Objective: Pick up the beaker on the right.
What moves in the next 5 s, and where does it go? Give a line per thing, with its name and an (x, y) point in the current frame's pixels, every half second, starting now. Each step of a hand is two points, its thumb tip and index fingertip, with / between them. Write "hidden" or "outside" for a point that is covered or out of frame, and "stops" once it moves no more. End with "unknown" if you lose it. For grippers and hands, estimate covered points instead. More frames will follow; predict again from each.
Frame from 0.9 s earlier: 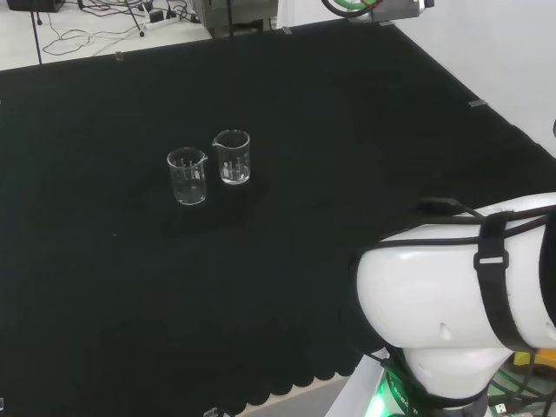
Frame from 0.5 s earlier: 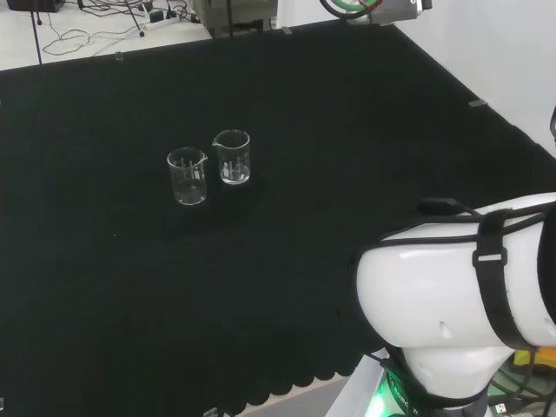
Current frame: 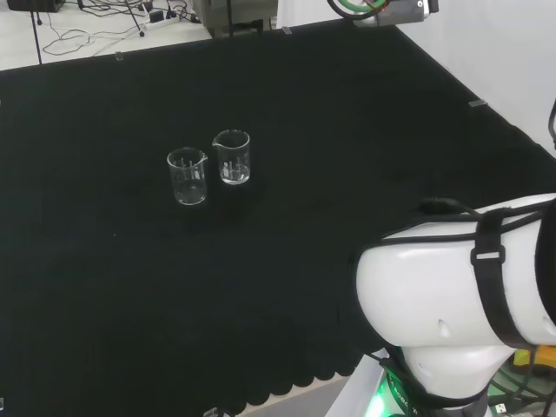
robot hand: outside outside (290, 63)/(293, 30) (285, 91)/(288, 57) (272, 109)/(275, 73) (262, 122)/(263, 87) (255, 134)/(254, 99) (251, 139)/(249, 103) (248, 144)/(246, 109) (246, 150)/(243, 114) (246, 153)/(243, 119)

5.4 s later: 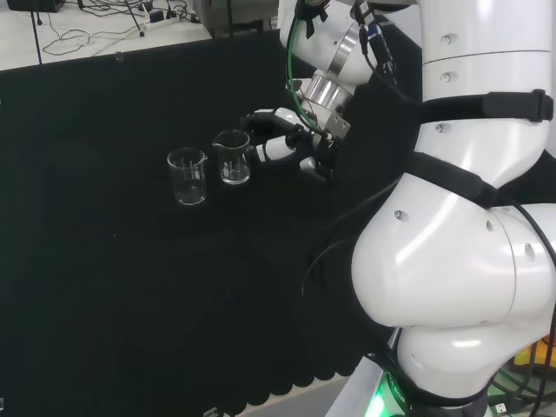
clear glass beaker: (233, 157) (233, 157) (233, 157) (233, 157) (233, 157) (233, 157) (233, 157) (232, 156) (229, 155) (231, 152) (240, 137)
robot hand: (247, 155)/(243, 122) (238, 159)/(235, 123) (236, 159)/(234, 124) (234, 160)/(231, 125) (232, 162)/(229, 126) (229, 163)/(228, 127) (226, 163)/(227, 127) (223, 163)/(225, 128) (221, 162)/(223, 130) (220, 159)/(227, 130) (228, 144)/(236, 116)

